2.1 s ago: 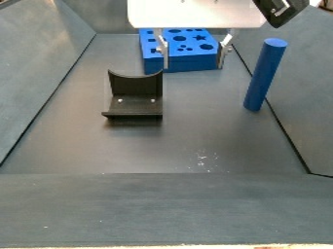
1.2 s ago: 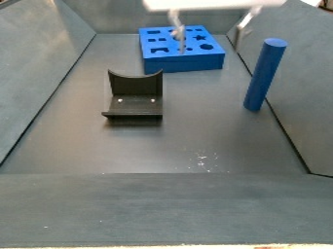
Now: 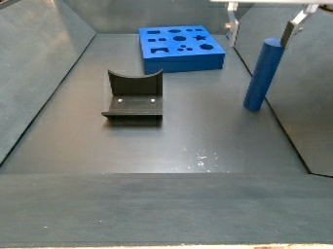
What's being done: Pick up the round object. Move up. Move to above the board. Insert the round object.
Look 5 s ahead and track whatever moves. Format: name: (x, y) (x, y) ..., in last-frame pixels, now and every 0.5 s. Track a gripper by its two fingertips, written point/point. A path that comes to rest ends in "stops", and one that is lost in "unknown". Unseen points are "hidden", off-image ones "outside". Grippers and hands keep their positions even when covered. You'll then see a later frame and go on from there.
gripper: (234, 44)/(280, 45) (249, 38)/(295, 39) (255, 44)/(299, 45) (254, 56)/(295, 57) (262, 66)/(279, 67) (261, 65)/(279, 66) (262, 67)/(280, 68) (256, 67)/(274, 68) stops

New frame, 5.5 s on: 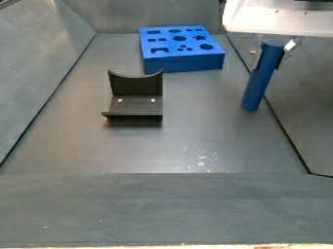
blue cylinder peg: (261, 74) (261, 73) (258, 50) (261, 29) (263, 15) (263, 12) stops
gripper: (255, 67)/(273, 68) (253, 64)/(270, 65) (253, 38)/(270, 40) (259, 8)/(277, 10) outside stops

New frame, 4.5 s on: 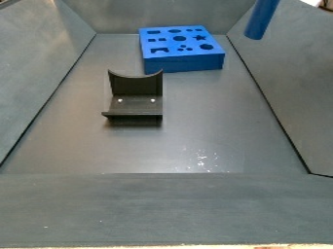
blue cylinder peg: (263, 12) (263, 12) (250, 9) (220, 3) hidden hidden (175, 5) (179, 8) (181, 11) (181, 13) (182, 16)
gripper: outside outside outside outside outside outside outside outside outside (175, 2)/(187, 3) (175, 2)/(188, 3)

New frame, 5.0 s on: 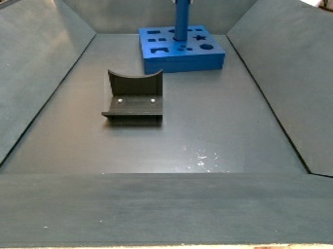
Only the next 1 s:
blue cylinder peg: (182, 16) (181, 20) (181, 25)
gripper: (175, 2)/(188, 3) (174, 10)/(187, 11) (174, 21)/(186, 22)

